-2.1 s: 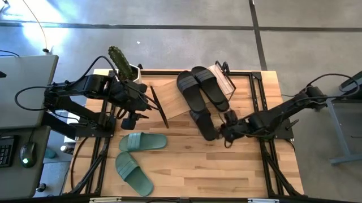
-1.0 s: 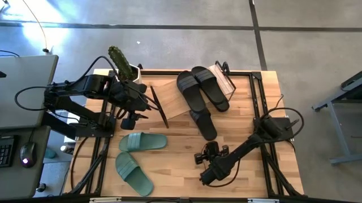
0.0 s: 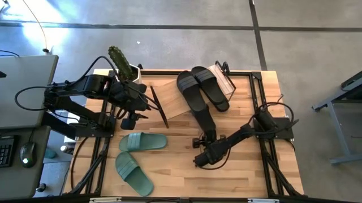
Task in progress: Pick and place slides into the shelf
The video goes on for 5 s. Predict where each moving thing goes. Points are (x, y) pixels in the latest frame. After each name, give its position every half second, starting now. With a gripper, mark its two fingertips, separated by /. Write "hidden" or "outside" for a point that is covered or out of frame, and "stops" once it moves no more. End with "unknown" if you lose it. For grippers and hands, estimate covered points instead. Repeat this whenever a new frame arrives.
black slide sandal: (203, 115) (201, 110) (201, 107) (201, 105) (201, 101) stops
robot's left gripper: (150, 110)/(148, 118) (150, 110)/(148, 118) (150, 110)/(148, 118) (150, 110)/(148, 118) (150, 111)/(148, 118) (150, 111)/(148, 118) (150, 111)/(148, 118) (142, 126)/(139, 133) (129, 126)/(131, 132) (125, 134)/(130, 135) (126, 140)/(131, 141)
robot's right gripper: (205, 132)/(205, 132) (203, 129)/(203, 129) (203, 127)/(203, 127) (205, 125)/(205, 125) (207, 119)/(207, 119) (207, 118)/(207, 118) (212, 122)/(212, 122) (217, 129)/(217, 129) (226, 127)/(226, 127) (228, 132)/(228, 132) (229, 134)/(229, 134)

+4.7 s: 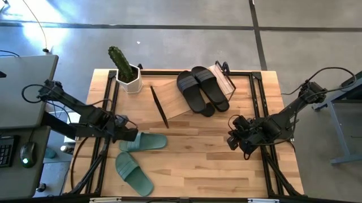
green slide sandal: (143, 142) (143, 142) (148, 142) (152, 143) (153, 143) (154, 143) (155, 143) (156, 143) (158, 144) (162, 148) (168, 151)
robot's left gripper: (128, 139)/(133, 139) (126, 142)/(131, 142) (134, 144)/(139, 145) (138, 143)/(142, 143) (141, 141)/(143, 142) (142, 141)/(142, 141) (140, 141)/(143, 142) (143, 143)/(146, 144) (147, 143)/(147, 143) (153, 145)/(153, 145) (156, 148)/(156, 148)
robot's right gripper: (228, 133)/(228, 133) (229, 134)/(229, 134) (229, 134)/(229, 134) (229, 134)/(229, 134) (228, 133)/(228, 133) (228, 133)/(228, 133) (229, 134)/(229, 134) (229, 134)/(229, 134) (228, 133)/(228, 133) (229, 134)/(229, 134) (223, 142)/(223, 142)

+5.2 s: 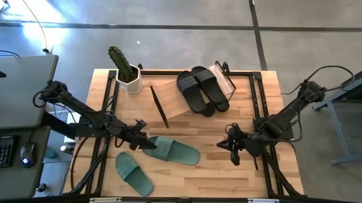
green slide sandal: (170, 151) (173, 150) (176, 142) (177, 136) (176, 139) (178, 136) (178, 134) (179, 134) (183, 134) (192, 135) (206, 136)
robot's left gripper: (157, 148)/(157, 148) (157, 147)/(157, 147) (159, 140)/(159, 140) (161, 135)/(161, 135) (160, 135)/(160, 135) (161, 134)/(161, 134) (161, 134)/(161, 134) (160, 135)/(160, 135) (162, 136)/(159, 136) (157, 134)/(153, 134) (151, 128)/(146, 129)
robot's right gripper: (217, 145)/(217, 145) (213, 144)/(213, 143) (210, 146)/(209, 139) (209, 142)/(208, 136) (205, 143)/(204, 137) (200, 146)/(199, 141) (204, 140)/(203, 137) (204, 139)/(203, 137) (204, 138)/(203, 137) (211, 140)/(211, 139) (225, 144)/(226, 142)

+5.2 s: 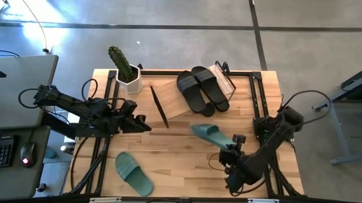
green slide sandal: (213, 137) (202, 132) (195, 124) (190, 118) (188, 116) stops
robot's left gripper: (151, 130)/(146, 131) (150, 133)/(144, 134) (149, 135)/(144, 136) (149, 136)/(143, 138) stops
robot's right gripper: (226, 147)/(227, 146) (214, 143)/(214, 142) (205, 135)/(205, 134) (200, 131)/(200, 130) (197, 127)/(197, 126) (196, 127)/(198, 124) (195, 130)/(197, 126) (195, 132)/(197, 127) (195, 133)/(196, 129) stops

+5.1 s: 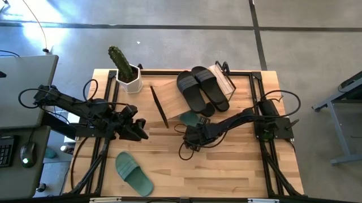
green slide sandal: (188, 115) (188, 116) (189, 116) (189, 117) (188, 116) (186, 110) stops
robot's left gripper: (148, 139)/(142, 141) (148, 139)/(142, 141) (147, 139)/(141, 141) (147, 140)/(141, 142) (147, 140)/(141, 142) (147, 140)/(142, 143) (148, 141)/(142, 143) (139, 152)/(133, 154) (128, 156)/(132, 158) (116, 144)/(122, 147) (117, 153)/(123, 155)
robot's right gripper: (195, 135)/(197, 131) (198, 140)/(199, 135) (210, 150)/(210, 150) (205, 139)/(205, 139) (201, 133)/(201, 133) (199, 125)/(199, 125) (200, 129)/(200, 129) (203, 140)/(203, 140) stops

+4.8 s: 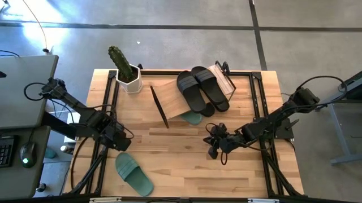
green slide sandal: (134, 174) (134, 174) (136, 177) (140, 183) (139, 179) (139, 179) (139, 179) (139, 179) (139, 177) (140, 178) (141, 181)
robot's left gripper: (114, 148)/(120, 150) (120, 159)/(126, 162) (130, 167)/(135, 170) (144, 167)/(148, 170) (144, 171)/(145, 175) (139, 170)/(138, 176) (139, 169)/(137, 179) (139, 168)/(138, 178) (139, 165)/(139, 171) (139, 167)/(139, 170) (145, 166)/(145, 166)

